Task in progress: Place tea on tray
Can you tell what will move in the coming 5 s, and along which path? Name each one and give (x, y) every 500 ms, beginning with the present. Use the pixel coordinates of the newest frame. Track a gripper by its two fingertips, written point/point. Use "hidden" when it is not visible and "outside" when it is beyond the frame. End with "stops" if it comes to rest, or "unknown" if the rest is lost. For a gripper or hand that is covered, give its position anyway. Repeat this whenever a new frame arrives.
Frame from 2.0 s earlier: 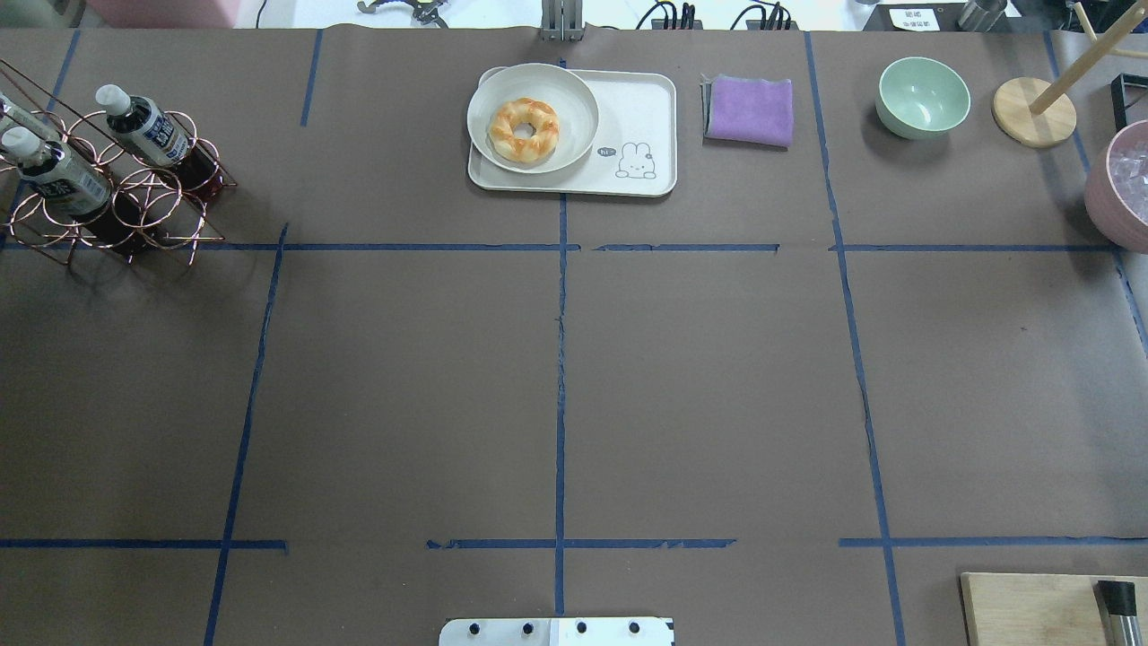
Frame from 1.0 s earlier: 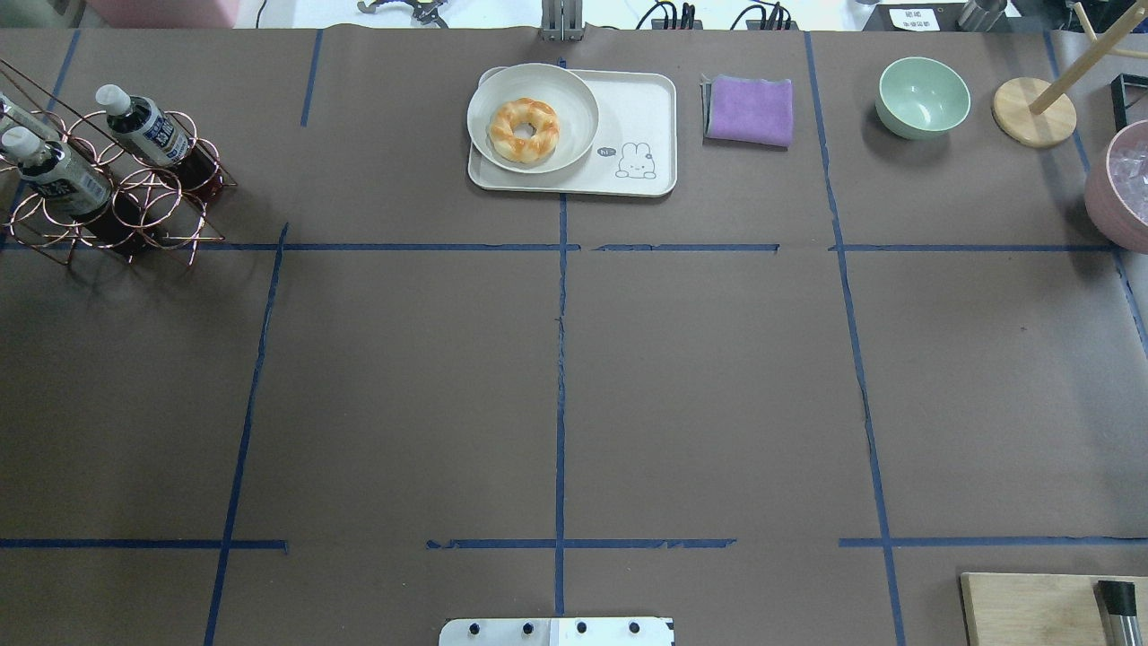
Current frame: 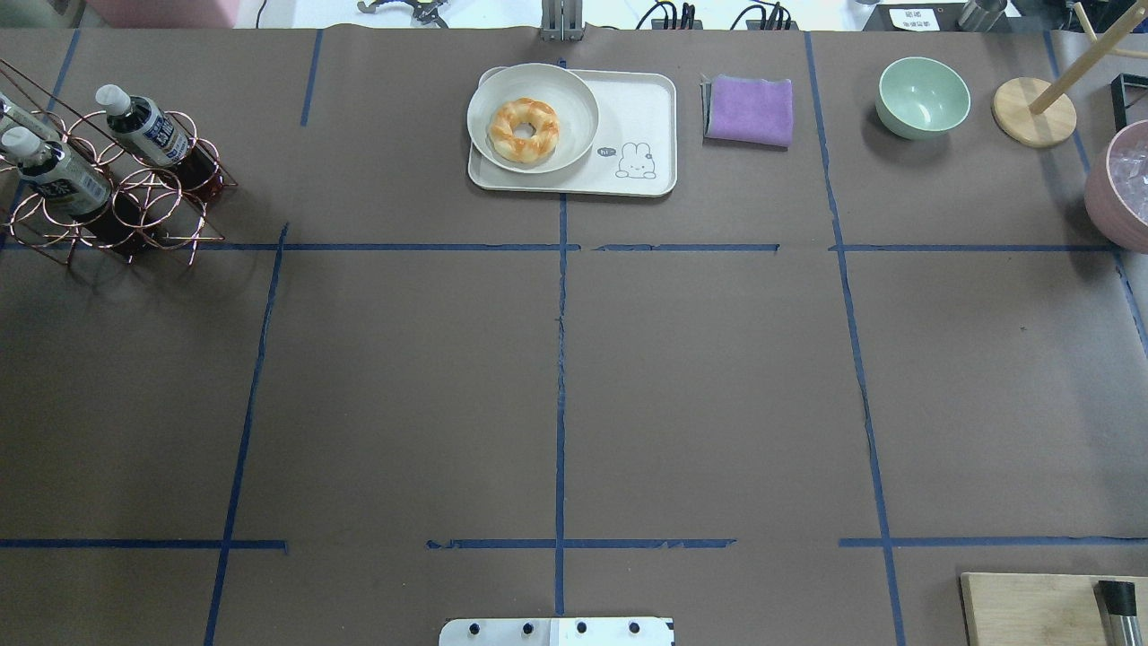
robot's left gripper: outside outside outside outside outside outside/(43, 141) outside/(58, 141) (3, 138)/(57, 144) (7, 138)/(57, 143) (16, 135)/(59, 140) (33, 135)/(59, 138)

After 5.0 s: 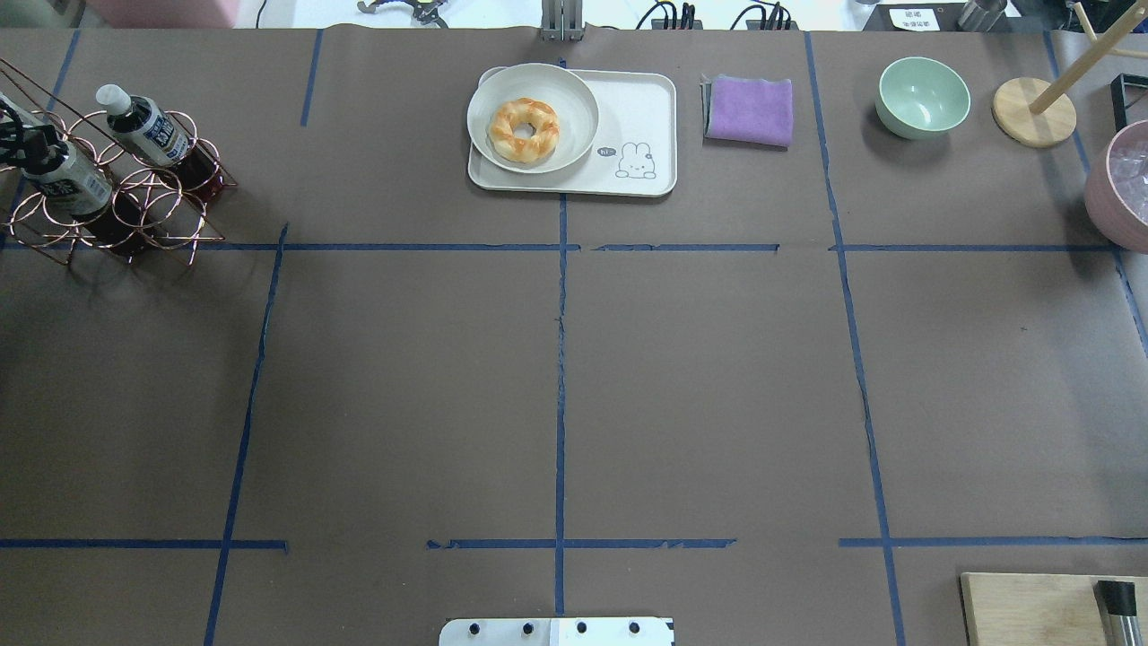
dark tea bottle with white cap: (83, 192) (69, 182) (56, 172) (39, 164) (18, 156) (61, 168) (202, 186) (359, 229) (475, 259) (528, 277) (546, 296)
robot's left gripper: (32, 135)/(59, 137) (31, 132)/(56, 135) outside/(21, 112) outside outside outside (132, 95)/(164, 94) (325, 154)/(358, 154) (456, 189)/(487, 187) (511, 218)/(541, 217) (525, 238)/(553, 238)

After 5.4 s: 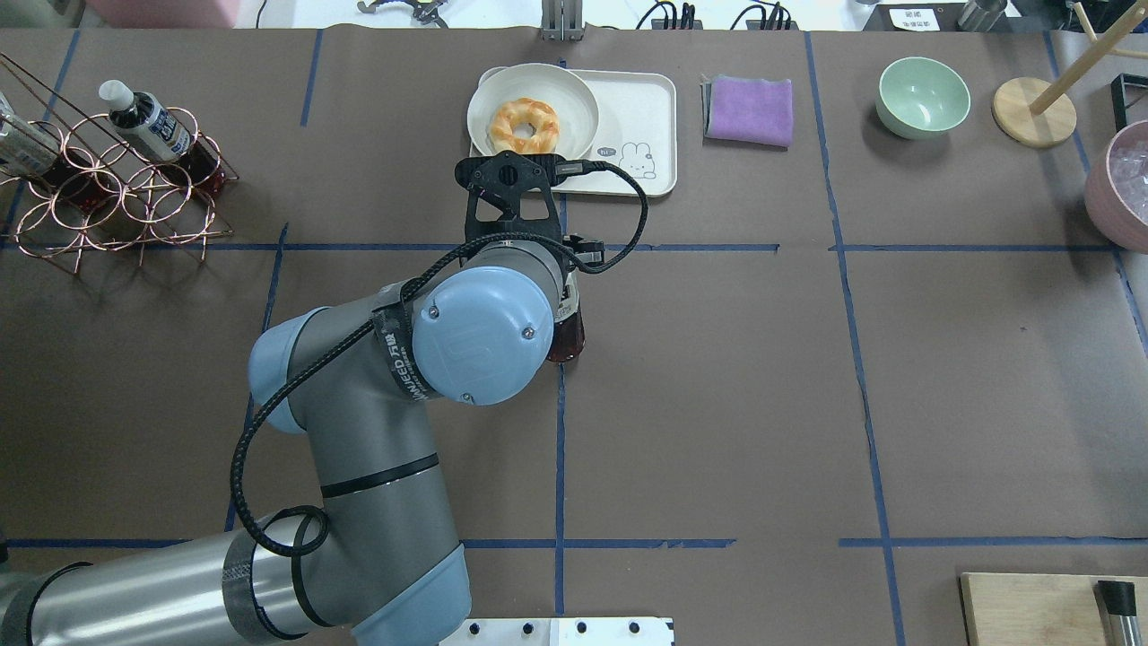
robot's left gripper: (531, 242)/(560, 241) (519, 245)/(582, 240) (501, 232)/(587, 225) (393, 201)/(483, 198) (247, 201)/(338, 211) (73, 225)/(167, 243) outside/(3, 265) outside outside stops
robot's right gripper: outside outside outside outside (1052, 133)/(1127, 137) (850, 165)/(929, 175) (674, 227)/(761, 236) (544, 257)/(631, 268) (519, 271)/(598, 278) (528, 275)/(589, 280) (533, 276)/(591, 279)

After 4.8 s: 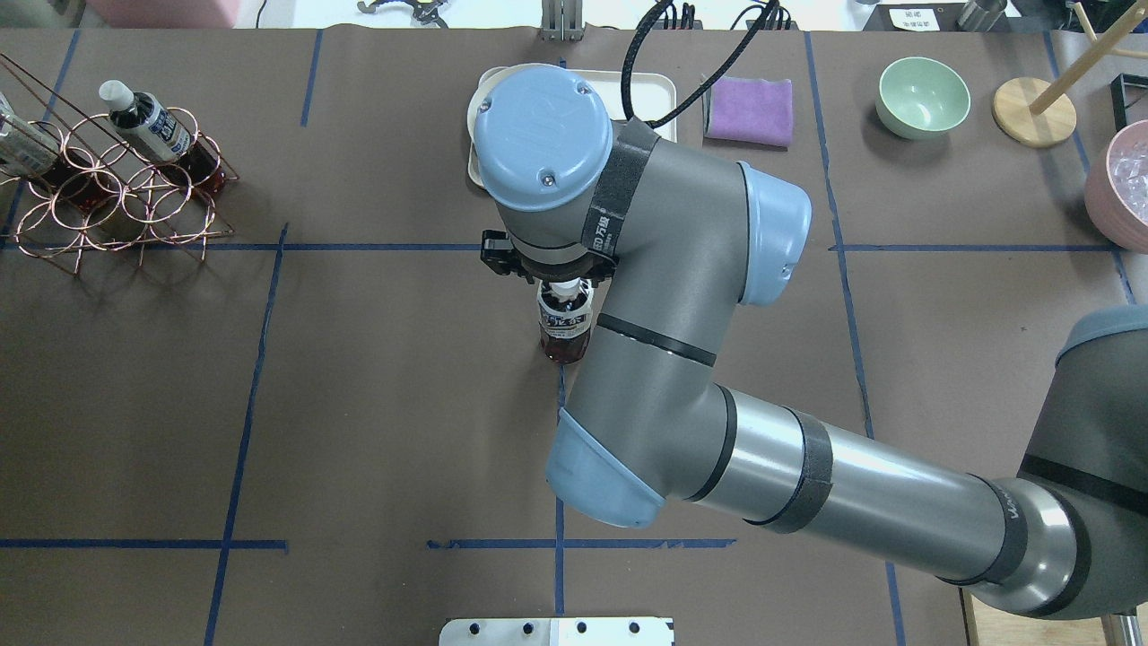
dark tea bottle with white cap: (565, 314) (565, 314) (565, 314) (573, 281) (582, 248) (609, 177) (635, 106) (646, 80) (648, 87) (643, 91) (636, 88)
robot's right gripper: (532, 275)/(590, 279) (535, 278)/(590, 280) (538, 280)/(588, 282) (550, 279)/(579, 280) (570, 207)/(600, 210) (602, 110)/(631, 113) (633, 55)/(660, 57) (643, 35)/(669, 37) (644, 47)/(670, 49) (648, 54)/(673, 56) (628, 43)/(694, 49)

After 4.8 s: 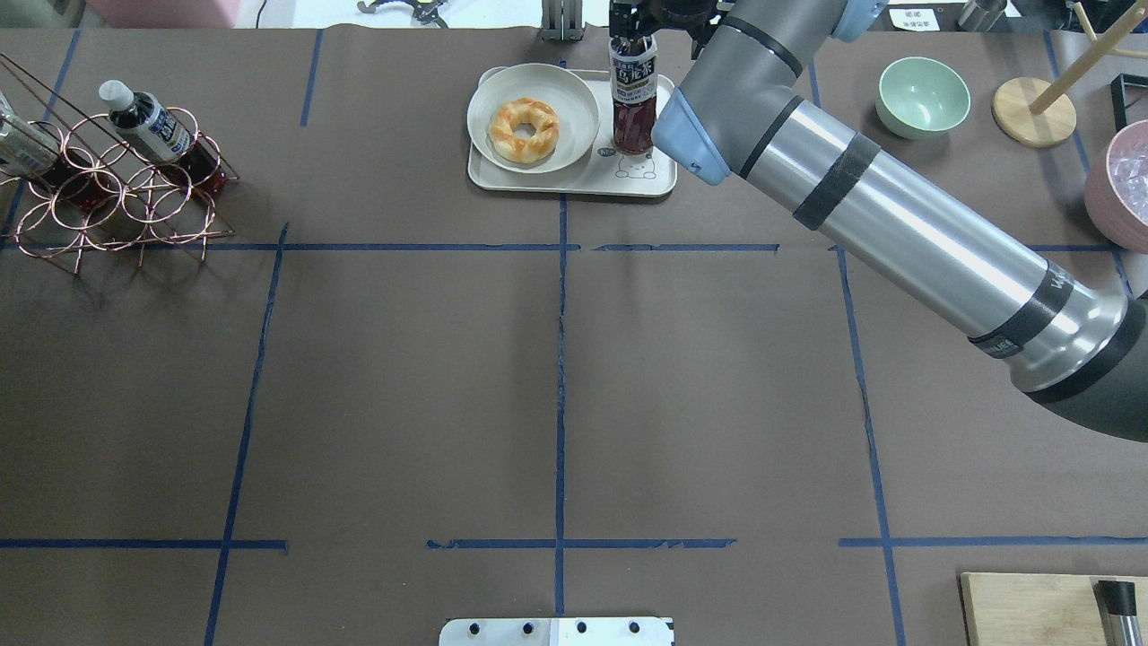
robot's right gripper: (634, 50)/(688, 54) (627, 18)/(701, 29) (741, 85)/(825, 90) (927, 156)/(1010, 147) (1130, 196)/outside outside outside outside outside stops

